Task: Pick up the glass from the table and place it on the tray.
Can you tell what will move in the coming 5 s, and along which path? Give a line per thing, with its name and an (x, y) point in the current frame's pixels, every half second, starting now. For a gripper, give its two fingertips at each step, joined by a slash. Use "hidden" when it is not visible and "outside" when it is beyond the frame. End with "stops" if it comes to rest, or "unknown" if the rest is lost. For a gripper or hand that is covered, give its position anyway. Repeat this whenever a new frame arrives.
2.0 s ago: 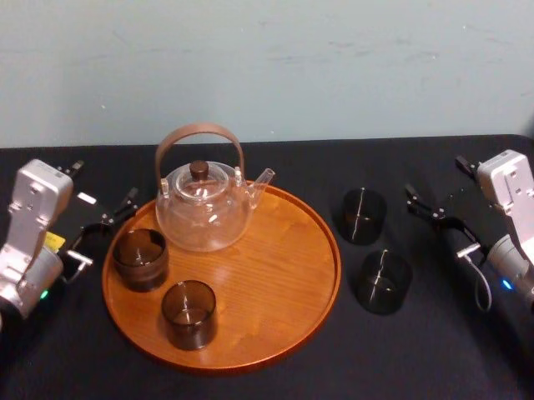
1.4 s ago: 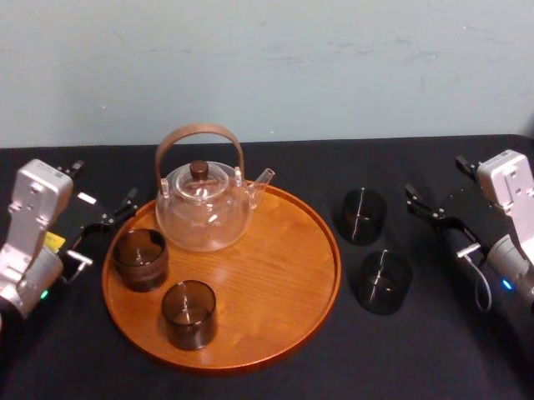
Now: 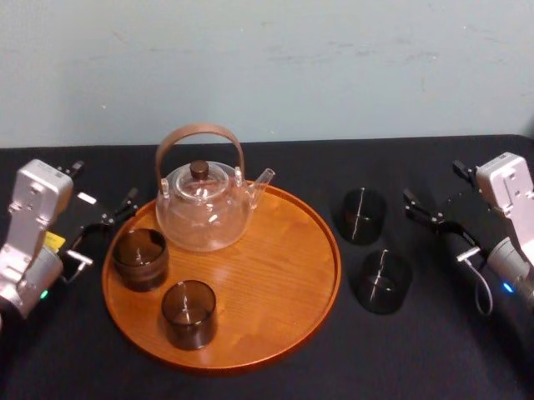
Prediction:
robot's right gripper: (409, 188)/(455, 163) (411, 210)/(456, 184) (416, 245)/(455, 214) (408, 275)/(445, 242) (394, 297)/(428, 262) (379, 310)/(410, 272) (374, 300)/(406, 266) (366, 293)/(398, 260) (362, 289)/(394, 257) (357, 289)/(389, 257) (359, 287)/(387, 258)

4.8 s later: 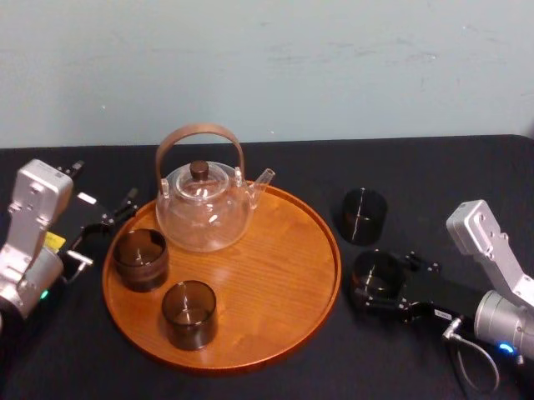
smoky brown glass: (376, 282) (376, 282) (380, 271) (379, 245) (348, 246) (311, 254) (283, 273) (272, 293) (269, 301) stops
robot's right gripper: (357, 289)/(389, 257) (359, 287)/(388, 258) (362, 278)/(391, 250) (365, 248)/(396, 218) (340, 237)/(368, 205) (296, 257)/(321, 220) (264, 284)/(285, 243) (258, 307)/(278, 266) (253, 315)/(272, 274) stops

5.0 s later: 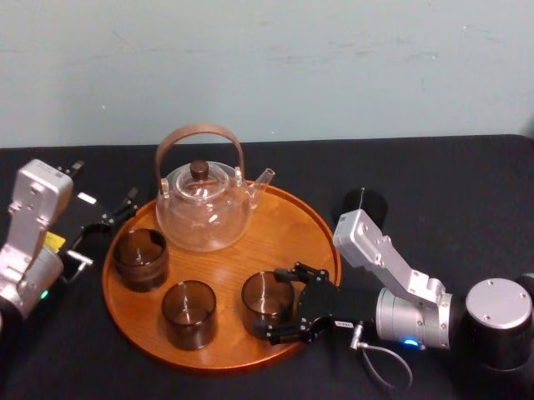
robot's right gripper: (253, 318)/(274, 274) (253, 318)/(274, 273) (277, 311)/(300, 267) (307, 318)/(328, 274) (338, 307)/(361, 265) (371, 270)/(402, 236) (390, 241)/(427, 216) (386, 234)/(423, 212) (374, 230)/(411, 208) (362, 228)/(398, 207) (358, 225)/(393, 205)

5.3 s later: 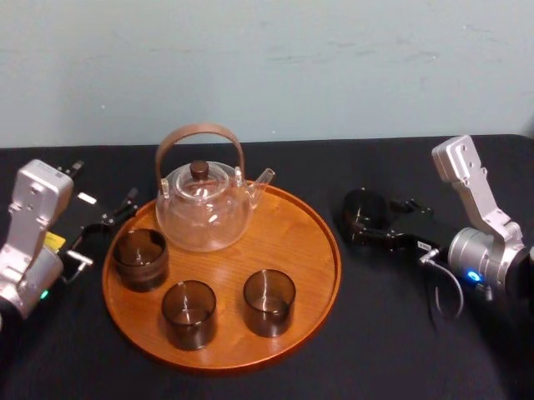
smoky brown glass: (363, 217) (362, 216) (361, 216) (360, 216) (360, 216) (360, 216) (360, 216) (365, 200) (358, 197) (335, 199) (307, 220)
robot's right gripper: (355, 222)/(391, 202) (345, 221)/(379, 200) (340, 217)/(375, 197) (339, 217)/(373, 197) (340, 216)/(374, 197) (341, 215)/(372, 198) (341, 215)/(372, 197) (344, 200)/(376, 182) (338, 197)/(370, 176) (317, 202)/(346, 176) (283, 229)/(309, 198)

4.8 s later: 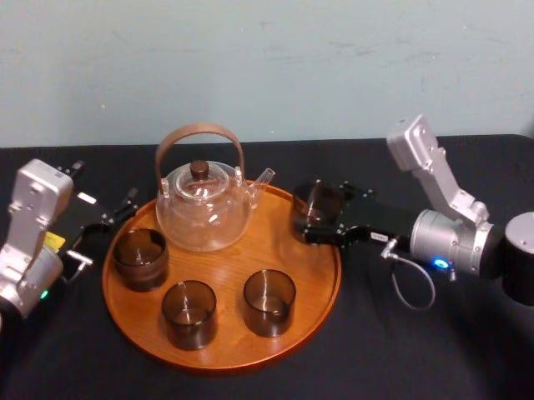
smoky brown glass: (317, 212) (293, 231) (287, 237) (289, 235) (291, 234) (293, 234) (292, 236) stops
robot's right gripper: (296, 216)/(323, 187) (273, 237)/(298, 206) (267, 245)/(292, 212) (267, 242)/(292, 211) (271, 236)/(296, 206) (273, 239)/(298, 210) (274, 241)/(299, 211) (273, 242)/(300, 210) (280, 244)/(308, 211) (305, 249)/(332, 216) (342, 236)/(372, 204)

